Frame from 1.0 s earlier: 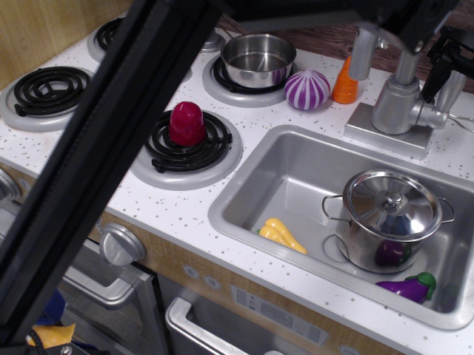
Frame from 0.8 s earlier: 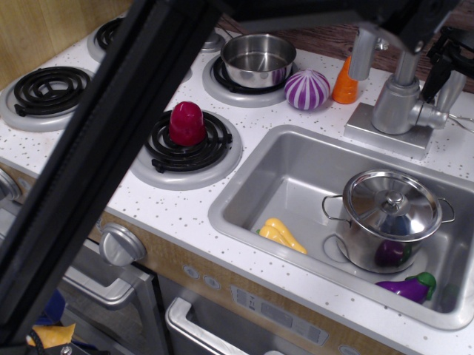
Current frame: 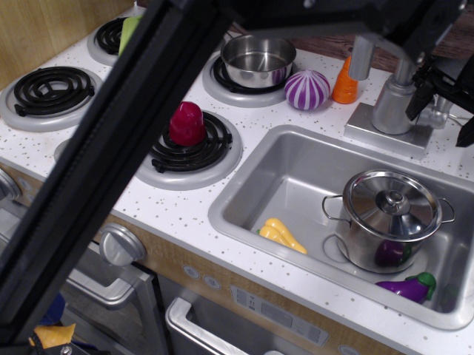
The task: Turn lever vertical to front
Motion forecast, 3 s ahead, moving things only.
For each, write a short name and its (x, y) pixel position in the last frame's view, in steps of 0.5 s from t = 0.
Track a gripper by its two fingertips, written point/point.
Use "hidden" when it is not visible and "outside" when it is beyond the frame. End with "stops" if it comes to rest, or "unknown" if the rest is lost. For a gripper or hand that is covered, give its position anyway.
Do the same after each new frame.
silver faucet lever: (447, 97) (447, 97) (447, 97) (447, 97) (437, 118) (431, 134) (430, 138)
black robot gripper: (410, 120)/(458, 146) (413, 108)/(460, 136) (427, 69)/(472, 98) (443, 69)/(458, 79) (441, 107)/(451, 113) (430, 131)/(440, 136) (424, 137)/(433, 143)

